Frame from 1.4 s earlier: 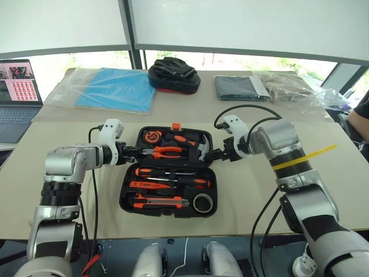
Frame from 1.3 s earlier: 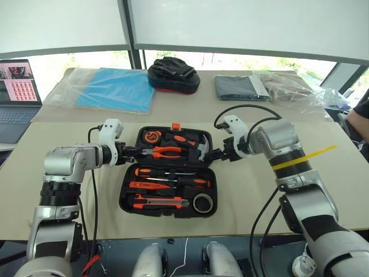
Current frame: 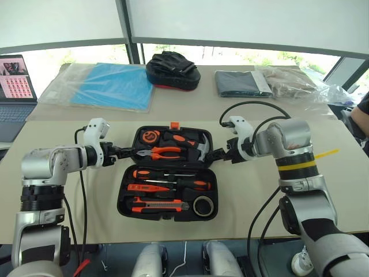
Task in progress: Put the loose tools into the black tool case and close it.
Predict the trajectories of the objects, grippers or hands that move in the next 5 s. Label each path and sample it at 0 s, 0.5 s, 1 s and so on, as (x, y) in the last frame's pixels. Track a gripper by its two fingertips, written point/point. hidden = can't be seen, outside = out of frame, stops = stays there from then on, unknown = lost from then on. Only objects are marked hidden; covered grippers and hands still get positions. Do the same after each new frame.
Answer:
black tool case: (170, 172) (173, 167) (177, 161) (178, 169) (183, 186) (181, 191) (178, 181) (173, 171) (173, 171) (171, 170) (169, 169)
left gripper: (135, 149)/(135, 153) (136, 148)/(135, 151) (135, 145)/(134, 148) (130, 148)/(130, 151) (129, 151)/(132, 155) (139, 159)/(139, 161) (139, 169)/(139, 171) (147, 165)/(147, 167) (170, 161)/(170, 162) (173, 161)/(173, 163) (173, 161)/(173, 162)
right gripper: (205, 155)/(206, 159) (209, 149)/(210, 152) (213, 142)/(214, 145) (224, 158)/(223, 162) (237, 183)/(235, 191) (224, 208)/(224, 210) (206, 195)/(206, 197) (209, 181)/(209, 183) (208, 192)/(208, 193) (199, 186)/(199, 187) (196, 182)/(196, 183)

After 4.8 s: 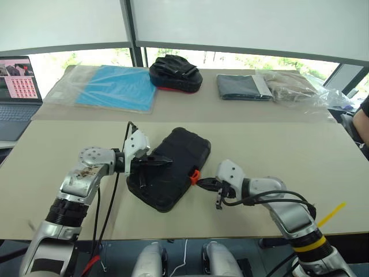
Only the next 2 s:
black tool case: (169, 169) (170, 168) (171, 168) (168, 168) (161, 168)
right gripper: (196, 182)/(196, 184) (195, 181)/(195, 183) (197, 183)/(197, 185) (195, 178)/(195, 180) (188, 175)/(188, 177)

